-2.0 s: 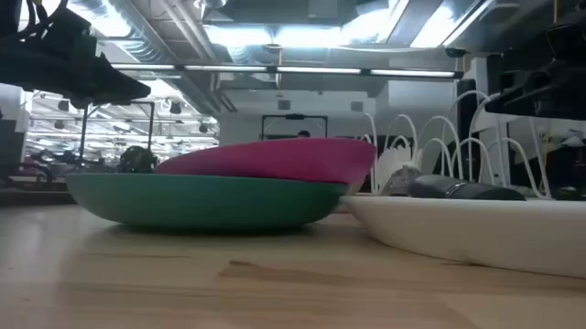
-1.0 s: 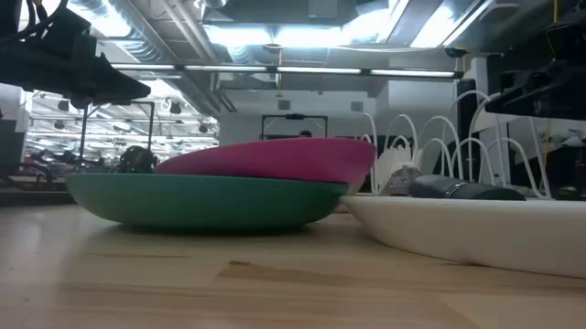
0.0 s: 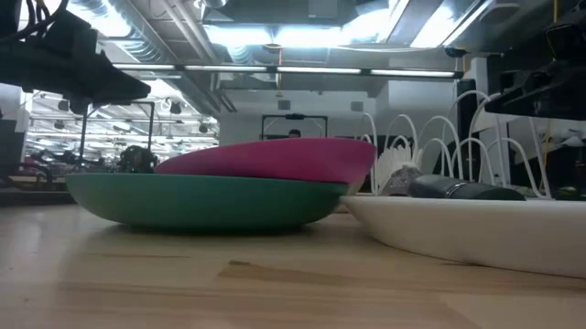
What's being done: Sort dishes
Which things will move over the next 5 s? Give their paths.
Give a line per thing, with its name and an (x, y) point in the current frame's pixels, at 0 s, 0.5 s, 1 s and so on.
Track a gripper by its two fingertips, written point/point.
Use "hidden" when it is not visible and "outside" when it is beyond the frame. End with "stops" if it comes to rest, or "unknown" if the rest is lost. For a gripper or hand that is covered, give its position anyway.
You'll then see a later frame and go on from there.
pink plate: (268, 163) (268, 163) (268, 163) (268, 163) (268, 163) (268, 163) (268, 163) (268, 163) (262, 146) (327, 58) (363, 43)
robot's left gripper: (149, 95)/(151, 92) (151, 91)/(153, 83) (165, 62)/(161, 50) (215, 52)/(206, 42) (218, 92)/(206, 85) (228, 98)/(214, 89) (197, 157)/(151, 166) (199, 185)/(169, 199) (226, 146)/(225, 146) outside outside
robot's right gripper: (507, 111)/(493, 109) (504, 111)/(490, 108) (492, 111)/(482, 107) (491, 107)/(481, 103) (492, 107)/(481, 103) (492, 107)/(481, 103) (492, 108)/(481, 104) (492, 108)/(481, 104) (491, 104)/(481, 100) (495, 14)/(485, 18) (511, 49)/(498, 49)

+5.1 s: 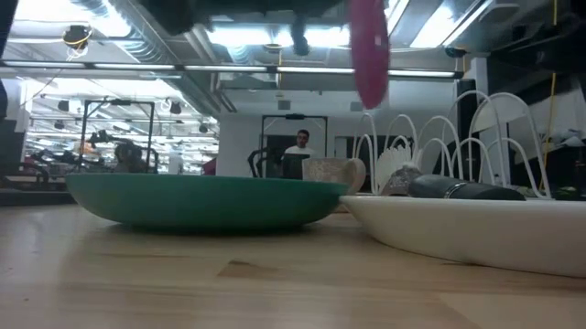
pink plate: (369, 44) (384, 89) (376, 146) (374, 156) (383, 162) stops
white plate: (499, 233) (499, 233) (499, 233) (499, 233) (499, 233) (499, 233) (499, 233) (499, 233) (501, 233) (505, 233) (513, 232)
robot's left gripper: outside (384, 39)/(384, 39) (379, 101)/(379, 100) (376, 110)/(383, 100) (382, 105)/(392, 93) (383, 74)/(386, 53) (201, 132)/(202, 127) (163, 185)/(163, 186) (167, 196)/(168, 196) (180, 208)/(180, 207) (193, 208)/(194, 208)

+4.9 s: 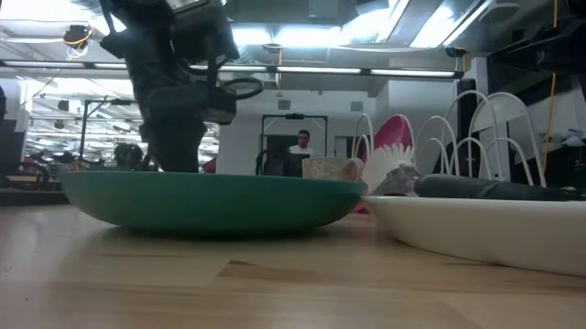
black plate: hidden (211, 137) (206, 137) (207, 139) (207, 140) (206, 141) (206, 142) (205, 143) (199, 146) (186, 132) (186, 131)
green plate: (211, 202) (202, 202) (198, 202) (198, 202) (198, 202) (198, 202) (198, 202) (197, 202) stops
robot's left gripper: (186, 211)/(186, 210) (208, 204)/(208, 204) (206, 204)/(206, 204) (206, 204)/(206, 203) (206, 203)/(206, 203) (206, 203)/(206, 203) (207, 203)/(207, 203) (207, 203)/(207, 203) (209, 202)/(209, 202) (205, 200)/(205, 200) (216, 80)/(216, 79)
robot's right gripper: (512, 55)/(498, 56) (510, 44)/(496, 46) (509, 41)/(496, 43) (495, 57)/(480, 59) (481, 30)/(462, 32) (402, 68)/(381, 61) (346, 133)/(323, 121) (333, 160)/(314, 143) (327, 187)/(317, 178) (304, 155)/(304, 154) (304, 149)/(304, 149)

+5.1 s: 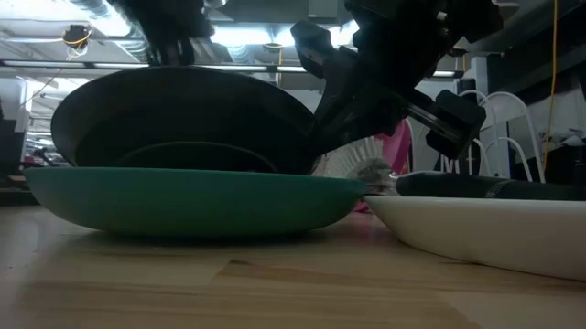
black plate: (186, 132) (189, 131) (197, 128) (196, 123) (181, 96) (202, 101) (213, 99) (243, 82) (272, 66) (339, 34) (386, 33)
green plate: (193, 202) (195, 202) (199, 201) (198, 201) (190, 201) (190, 201) (190, 201) (183, 202) (177, 202) stops
robot's left gripper: (210, 38)/(209, 36) outside (154, 75)/(119, 52) (164, 97)/(137, 88) (175, 100)/(153, 98) (174, 99)/(169, 99) (180, 92)/(176, 92) (193, 79)/(190, 77) (269, 5)/outside outside outside
robot's right gripper: (305, 150)/(304, 149) (308, 152)/(307, 151) (308, 150)/(308, 150) (295, 133)/(295, 133) (256, 49)/(256, 49) (259, 38)/(257, 38) (259, 21)/(250, 22) outside outside outside (475, 12)/(463, 6)

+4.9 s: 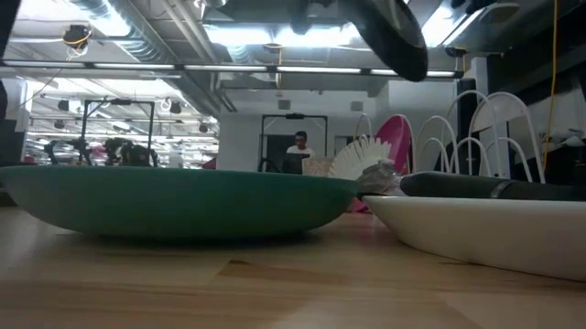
pink plate: (383, 162) (383, 162) (379, 164) (376, 164) (369, 163) (361, 163) (339, 161) stops
black plate: (385, 23) (392, 76) (392, 101) (389, 108) (387, 118) (385, 130) (363, 148) (363, 148) (364, 149) (378, 151) (381, 150)
white wire dish rack: (451, 157) (451, 157) (449, 157) (446, 157) (441, 157) (435, 156) (415, 155) stops
patterned beige mug: (331, 184) (331, 184) (331, 184) (329, 184) (323, 183) (314, 183) (287, 182) stops
robot's left gripper: outside (384, 36)/(386, 33) (381, 62)/(383, 60) (376, 68)/(378, 66) (373, 78)/(375, 76) (374, 90)/(376, 88) (360, 108)/(362, 107) (360, 112)/(364, 110) (366, 111)/(370, 109) (380, 118)/(385, 115) (378, 109)/(392, 102)
robot's right gripper: (470, 10)/(458, 4) (480, 8)/(470, 2) (486, 31)/(476, 26) (483, 106)/(477, 98) (460, 106)/(459, 100) (442, 132)/(442, 124) (447, 155)/(444, 145) stops

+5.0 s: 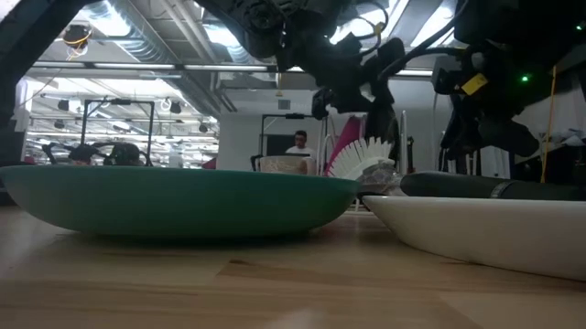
pink plate: (343, 160) (354, 159) (361, 159) stops
black plate: (381, 150) (396, 149) stops
green plate: (176, 202) (176, 202) (176, 202) (176, 202) (176, 202) (176, 202) (176, 202) (176, 202) (176, 202) (158, 201) (158, 201)
white plate: (516, 234) (516, 234) (516, 234) (516, 234) (516, 234) (516, 234) (516, 234) (516, 234) (514, 234) (494, 239) (494, 239)
dish brush: (453, 180) (453, 180) (453, 180) (453, 180) (453, 180) (453, 180) (453, 180) (453, 180) (455, 181) (478, 175) (478, 180)
white wire dish rack: (418, 155) (424, 154) (430, 154) stops
robot's left gripper: (378, 109)/(392, 102) (381, 92)/(395, 86) (387, 60)/(402, 54) (359, 74)/(365, 75) (349, 102)/(344, 105) (397, 86)/(386, 95) (397, 140)/(379, 157) (398, 174)/(377, 193) (408, 180)/(386, 200) (409, 191)/(400, 200) (402, 195)/(400, 197)
robot's right gripper: (449, 157)/(446, 147) (463, 159)/(459, 149) (469, 156)/(465, 146) (477, 164)/(470, 154) (485, 165)/(473, 157) (487, 137)/(476, 131) (462, 61)/(454, 57) (459, 47)/(451, 48) (444, 62)/(436, 64) (446, 69)/(438, 70) (451, 70)/(441, 71)

